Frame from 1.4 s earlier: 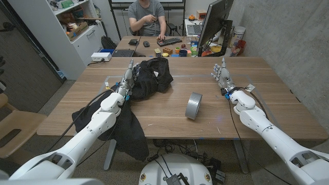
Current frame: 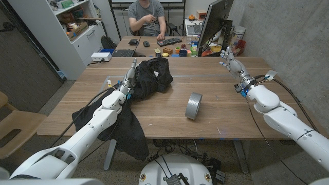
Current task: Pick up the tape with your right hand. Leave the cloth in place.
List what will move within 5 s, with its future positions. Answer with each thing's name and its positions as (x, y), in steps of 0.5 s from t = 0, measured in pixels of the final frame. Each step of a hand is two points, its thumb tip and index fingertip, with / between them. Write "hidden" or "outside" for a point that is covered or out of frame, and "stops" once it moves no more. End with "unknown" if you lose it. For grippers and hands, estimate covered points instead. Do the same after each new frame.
silver duct tape roll: (194, 106) (194, 106) (194, 106) (194, 106) (194, 106) (194, 106) (194, 106) (195, 107) (196, 102) (196, 98) (198, 67)
left robot hand: (135, 58)/(139, 64) (137, 57)/(142, 62) (138, 56)/(144, 60) (140, 55)/(147, 60) (141, 56)/(148, 60) (141, 57)/(147, 62) stops
right robot hand: (228, 47)/(222, 51) (212, 57)/(209, 52) (198, 68)/(197, 55) (192, 86)/(187, 65) (194, 98)/(182, 76) (199, 107)/(182, 88) (201, 113)/(185, 96) (200, 107)/(187, 99) (200, 103)/(189, 94) (200, 98)/(192, 89) (202, 69)/(193, 56)

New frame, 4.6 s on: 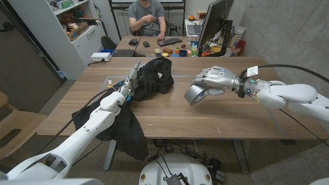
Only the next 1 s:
silver duct tape roll: (196, 93) (198, 60) (203, 31)
right robot hand: (200, 94)/(191, 84) (202, 63)/(194, 49) (208, 35)/(202, 17)

